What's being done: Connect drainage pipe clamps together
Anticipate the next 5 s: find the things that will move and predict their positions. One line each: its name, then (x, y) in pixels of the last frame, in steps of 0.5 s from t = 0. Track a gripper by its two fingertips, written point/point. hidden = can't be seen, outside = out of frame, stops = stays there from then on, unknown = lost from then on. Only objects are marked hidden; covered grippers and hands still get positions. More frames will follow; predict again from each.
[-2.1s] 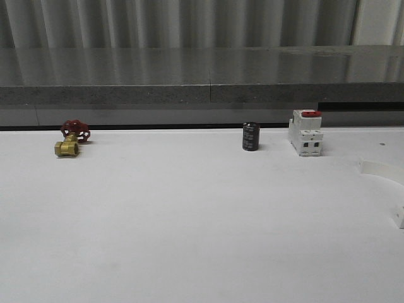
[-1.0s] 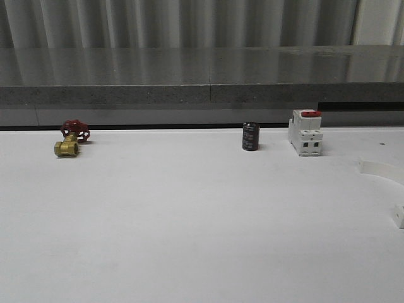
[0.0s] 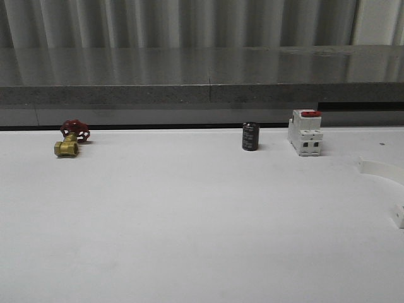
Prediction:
white half-ring pipe clamp: hidden hidden hidden hidden hidden hidden (92, 122) (115, 145) (147, 176) (148, 184) (150, 193)
robot's left gripper: outside outside outside outside outside outside outside/(4, 108) (110, 127)/(120, 125) (126, 169)/(136, 168) (124, 170)/(141, 168) (109, 159)/(157, 155)

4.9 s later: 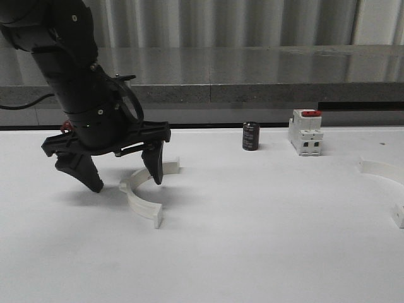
white half-ring pipe clamp: (395, 192) (395, 192) (395, 192) (395, 192) (395, 192) (395, 192) (395, 192) (395, 192) (395, 192) (392, 195) (377, 190)
robot's left gripper: (111, 167)/(158, 162) (51, 75)/(103, 71) outside outside stops
robot's right gripper: outside outside outside outside outside outside outside outside (400, 198)/outside outside outside

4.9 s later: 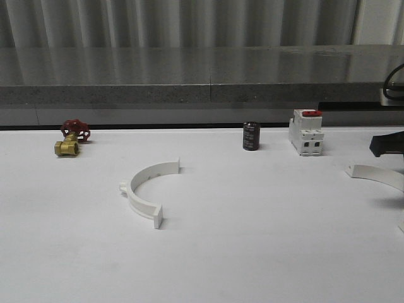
white half-ring pipe clamp: (390, 196) (323, 163) (255, 160) (211, 187) (197, 193) (193, 191) stops
robot's right gripper: outside (343, 174)/(358, 175) (270, 168)/(286, 169) (226, 191)/(241, 191) (214, 198)/(229, 198) (211, 196)/(225, 197) (207, 195)/(222, 197) (195, 194)/(232, 198) (206, 153)/(245, 152) (296, 110)/(343, 103) outside

